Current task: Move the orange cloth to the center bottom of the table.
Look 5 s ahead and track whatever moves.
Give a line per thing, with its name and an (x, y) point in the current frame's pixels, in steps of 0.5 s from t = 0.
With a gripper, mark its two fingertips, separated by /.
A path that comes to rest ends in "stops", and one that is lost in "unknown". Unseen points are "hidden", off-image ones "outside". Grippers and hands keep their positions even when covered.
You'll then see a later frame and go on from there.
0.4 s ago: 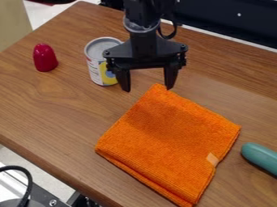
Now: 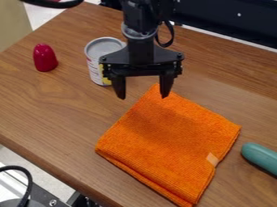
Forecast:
orange cloth: (168, 143) (168, 143) (168, 143) (168, 143) (168, 143) (158, 142) (141, 139) (120, 138) (108, 137) stops
black robot gripper: (122, 99)/(164, 97) (136, 108)/(167, 107) (150, 117)/(171, 117) (162, 127)/(173, 127) (166, 140)/(173, 140) (157, 144)/(163, 144) (139, 140)/(145, 140) (118, 139)/(125, 139) (108, 132)/(115, 132) (113, 116)/(120, 116) (118, 101)/(126, 100)

